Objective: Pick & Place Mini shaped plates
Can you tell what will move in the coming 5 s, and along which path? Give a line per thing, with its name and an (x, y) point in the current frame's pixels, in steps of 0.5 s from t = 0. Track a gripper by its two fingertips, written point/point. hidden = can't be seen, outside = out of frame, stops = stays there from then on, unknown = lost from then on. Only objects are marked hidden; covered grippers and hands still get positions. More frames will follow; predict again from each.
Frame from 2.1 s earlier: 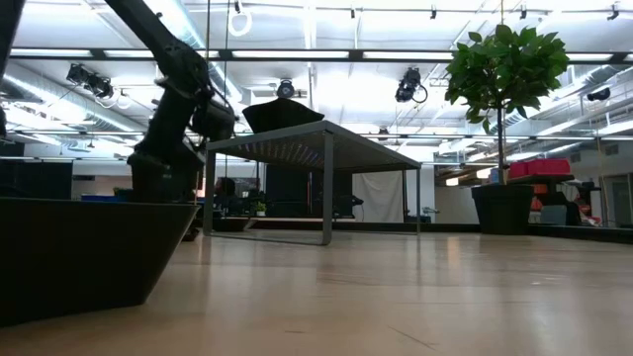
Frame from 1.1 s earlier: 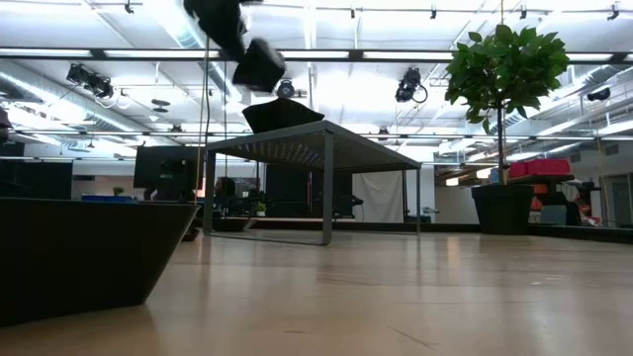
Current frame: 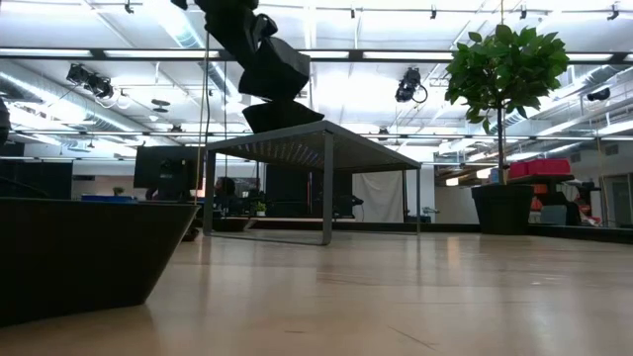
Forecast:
black angular mini dish: (276, 70) (279, 82) (280, 101) (281, 113) stops
robot's left gripper: (255, 76)/(254, 76) (258, 87)/(258, 87) (261, 87)/(256, 86) (244, 84)/(237, 85) (222, 95)/(219, 93) (188, 115)/(183, 111) (174, 156)/(159, 154) (170, 179)/(132, 178) (165, 207)/(131, 213) (171, 221)/(140, 230) (172, 230)/(146, 238)

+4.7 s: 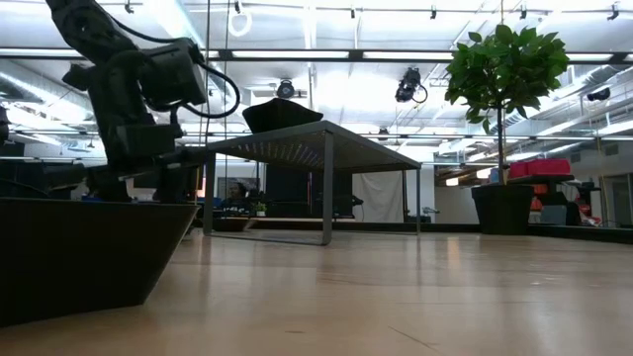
black round mini plate: (172, 230) (178, 224) (182, 198) (183, 158) (220, 94) (278, 80) (313, 94) (315, 103) hidden hidden hidden
robot's left gripper: (173, 229)/(141, 239) (166, 232)/(152, 236) (157, 233)/(156, 233) (152, 180)/(152, 180) (205, 103)/(205, 103) (272, 92)/(271, 93) (301, 107)/(300, 107) (302, 115)/(302, 115) (307, 110)/(299, 117) (292, 86)/(286, 94) (245, 110)/(241, 112)

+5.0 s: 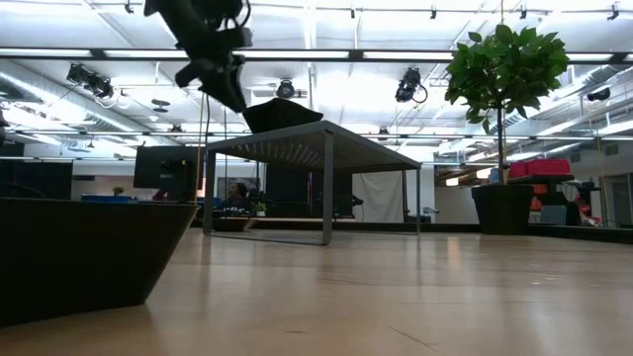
robot's left gripper: (245, 110)/(241, 112) (219, 147)/(222, 146) (204, 178)/(214, 174) (203, 210)/(214, 207) (207, 219)/(217, 218) (212, 218)/(215, 218) (213, 218)/(213, 218) (210, 219)/(211, 219) (210, 219)/(211, 218) (209, 220)/(216, 217) (211, 226)/(217, 223)

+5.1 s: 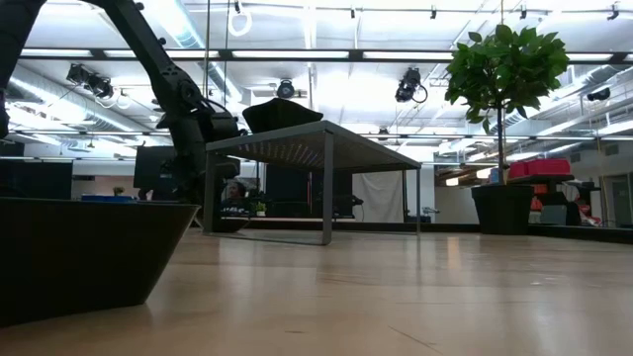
black oval mini dish: (224, 224) (226, 224) (233, 201) (273, 134) (313, 105) (345, 103) (357, 128) (357, 131) (361, 133) (369, 132) hidden
robot's left gripper: (212, 225)/(217, 224) (215, 222)/(216, 222) (221, 193)/(221, 193) (259, 131)/(259, 131) (310, 77)/(310, 77) (334, 111)/(335, 111) (345, 126)/(345, 125) (344, 127)/(345, 125) (348, 125)/(348, 124) (354, 133)/(355, 132) (350, 138)/(357, 127)

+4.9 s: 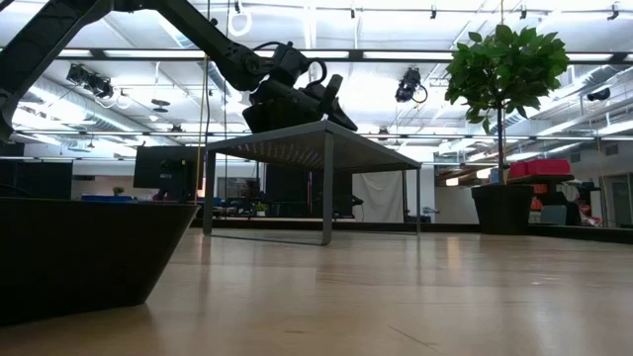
robot's left gripper: (351, 137)/(357, 128) (329, 117)/(335, 104) (285, 117)/(291, 107) (253, 134)/(258, 124) (218, 161)/(223, 152) (167, 175)/(176, 167) (100, 202)/(115, 199) (96, 221)/(116, 218) (97, 230)/(114, 227) (102, 229)/(108, 228) (106, 228)/(107, 228)

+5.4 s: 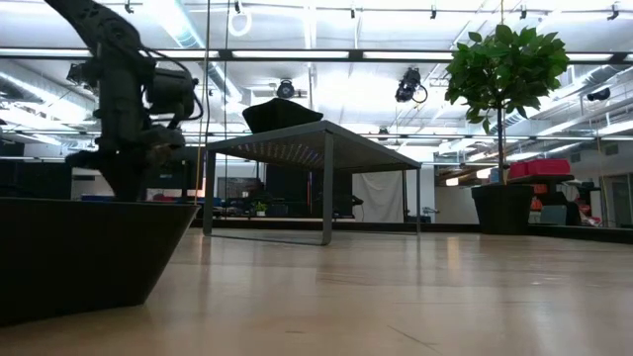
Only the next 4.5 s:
black shallow pointed mini plate: hidden (168, 170) (248, 94) (304, 70) (317, 73) (325, 83) (333, 100) (337, 110) (340, 117) (341, 119)
robot's left gripper: (130, 205)/(131, 205) (158, 159)/(159, 159) (246, 83)/(247, 83) (299, 71)/(299, 70) (311, 97)/(311, 96) (318, 71)/(318, 70) (323, 103)/(323, 102) (327, 119)/(327, 118) (329, 122)/(329, 121) (329, 124)/(329, 123)

